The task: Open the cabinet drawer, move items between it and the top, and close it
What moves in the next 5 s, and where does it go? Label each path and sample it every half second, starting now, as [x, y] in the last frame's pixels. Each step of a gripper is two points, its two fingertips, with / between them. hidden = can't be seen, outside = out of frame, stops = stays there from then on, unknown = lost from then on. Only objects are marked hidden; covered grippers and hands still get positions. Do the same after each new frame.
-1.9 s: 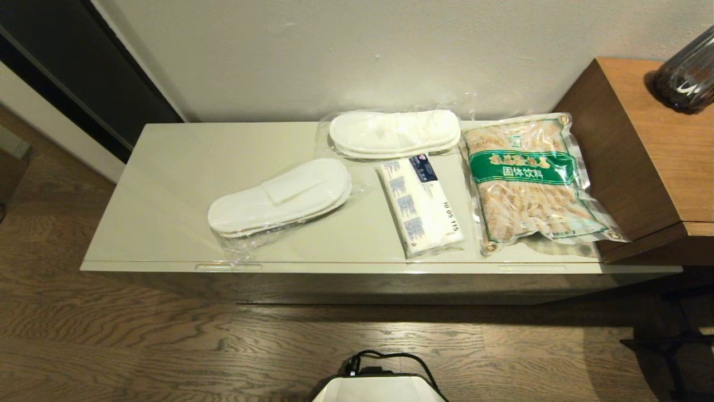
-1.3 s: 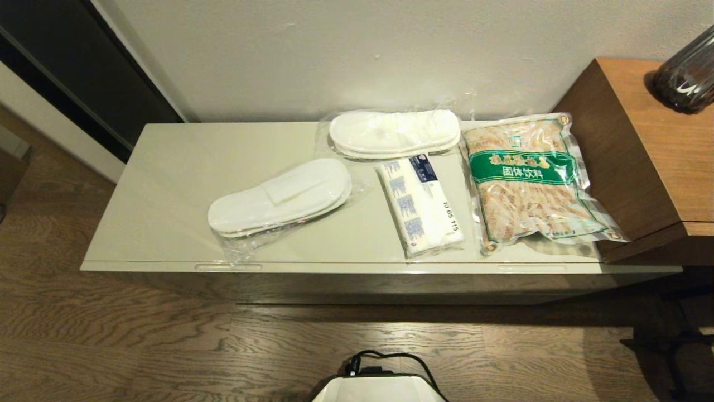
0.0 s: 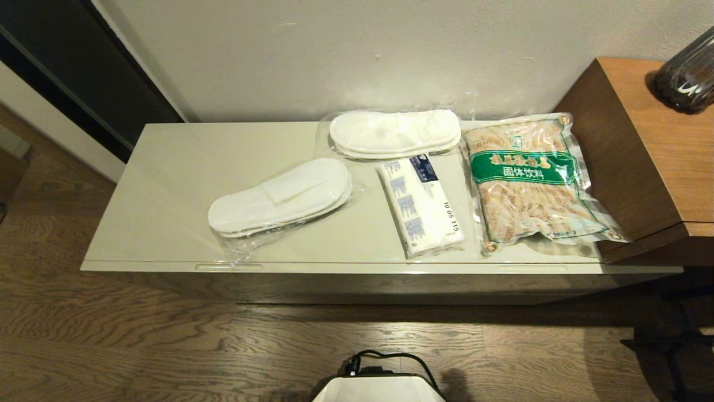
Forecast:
robot's right gripper: outside [602, 317]/[603, 317] [549, 282]/[551, 282] [542, 274]/[543, 274] [543, 269]/[545, 269] [541, 263]/[543, 263] [528, 259]/[530, 259] [528, 269]/[529, 270] [523, 280]/[524, 281] [528, 305]/[530, 306] [531, 265]/[533, 265]

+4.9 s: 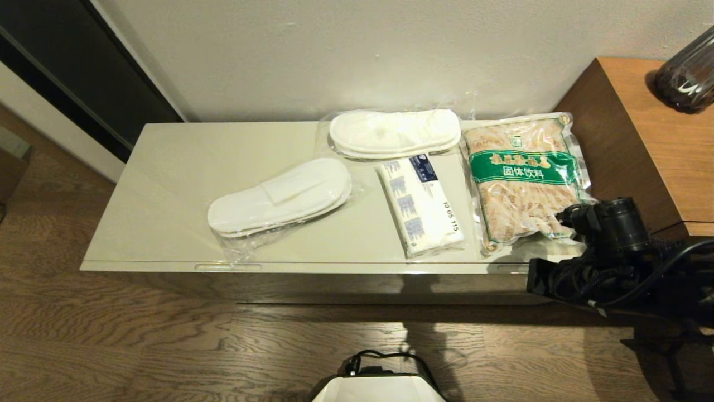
glossy beige cabinet drawer: [380, 283] [380, 283] [379, 297] [377, 312] [379, 324] [381, 335] stops
robot's right gripper: [530, 275]/[531, 275] [526, 259]/[528, 260] [521, 290]/[522, 290] [539, 335]/[541, 336] [628, 372]/[630, 373] [704, 361]/[706, 362] [671, 325]/[674, 326] [664, 337]/[667, 338] [649, 339]/[651, 340] [609, 313]/[611, 314] [560, 247]/[596, 265]

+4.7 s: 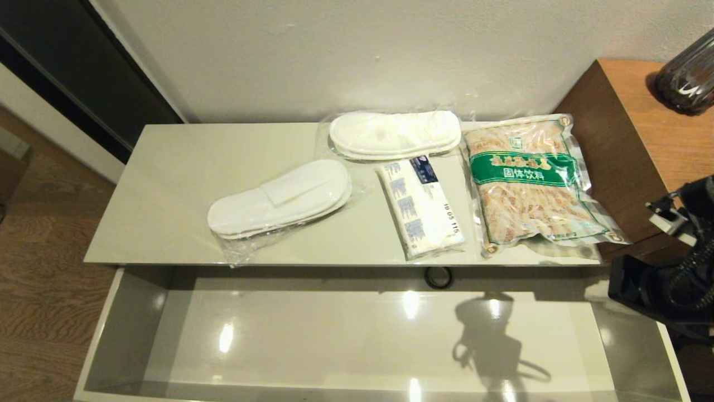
green-labelled drink powder bag: [531, 183] [530, 183] [529, 182] [528, 182] [528, 180] [532, 186] [542, 206] [572, 256] [603, 302] [613, 317] [622, 326]
robot's right gripper: [586, 286]/[601, 293] [557, 228]/[599, 249] [539, 218]/[588, 243] [523, 207]/[569, 232] [533, 213]/[556, 225] [552, 217]/[558, 221] [565, 220]/[571, 224] [626, 259]/[633, 263] [700, 323]/[707, 327] [702, 330]/[708, 334] outside

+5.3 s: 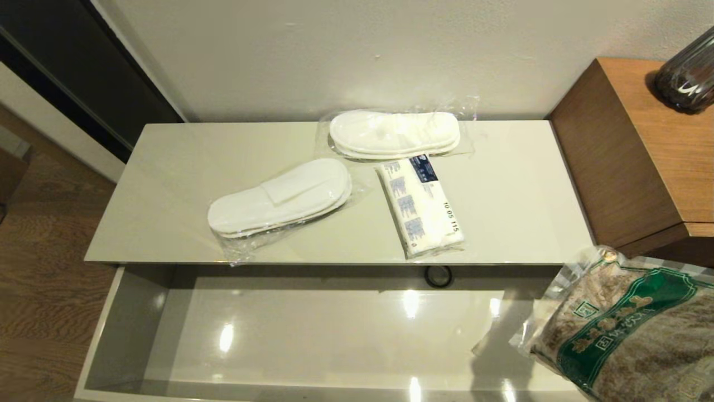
green-labelled drink powder bag: [629, 333] [626, 337] [623, 341] [601, 347] [538, 326] [523, 317] [522, 333] [529, 345] [536, 348] [540, 341] [541, 339]
robot's right gripper: [713, 329]/outside outside outside [657, 330]/[660, 332] [581, 306]/[584, 308] [554, 288]/[557, 290] [556, 322]/[559, 324] [595, 335]/[597, 337] [613, 354]/[615, 356] [619, 319]/[648, 335] [623, 295]/[669, 321]

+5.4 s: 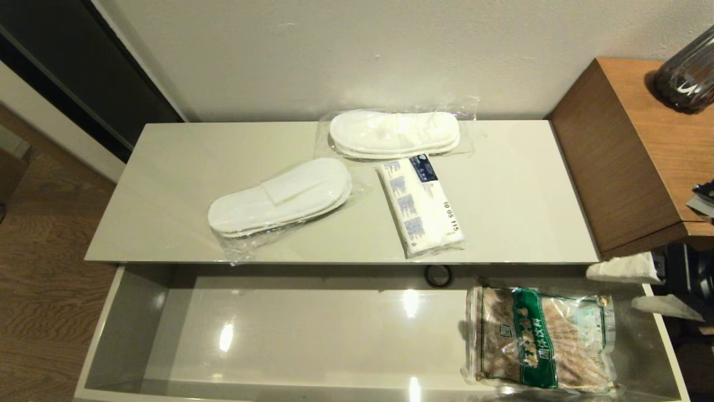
white and blue tissue pack: [421, 205] [421, 205] [421, 205] [421, 205] [421, 205] [421, 205] [421, 205] [441, 214] [476, 255] [471, 316] [459, 341]
robot's right gripper: [585, 266]/[630, 293] [505, 201]/[543, 229] [450, 196]/[483, 214] [451, 213]/[452, 214] [447, 210]/[466, 218] [431, 209]/[465, 223] [426, 208]/[447, 217] [441, 210]/[447, 212] [494, 267]/[501, 269] [471, 303]/[480, 303] [467, 351]/[475, 350]

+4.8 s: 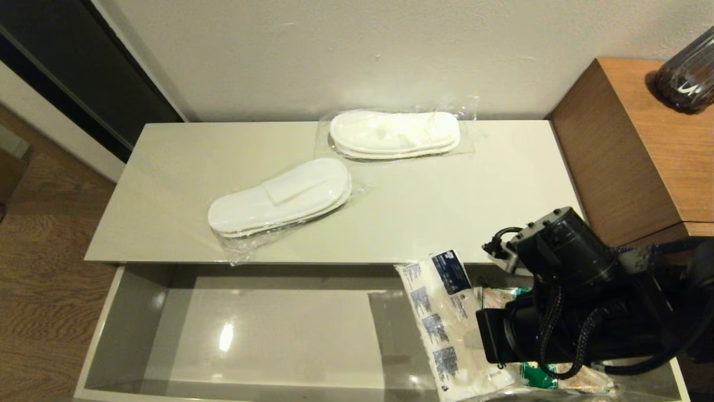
white and blue tissue pack: [456, 329] [461, 349] [462, 331] [463, 324] [446, 338] stops
robot's right gripper: [466, 332]/[474, 332] [472, 363]/[480, 363] [474, 334]/[481, 335] [477, 330]/[484, 332] [466, 327]/[497, 333] [492, 311]/[540, 322] outside outside stops

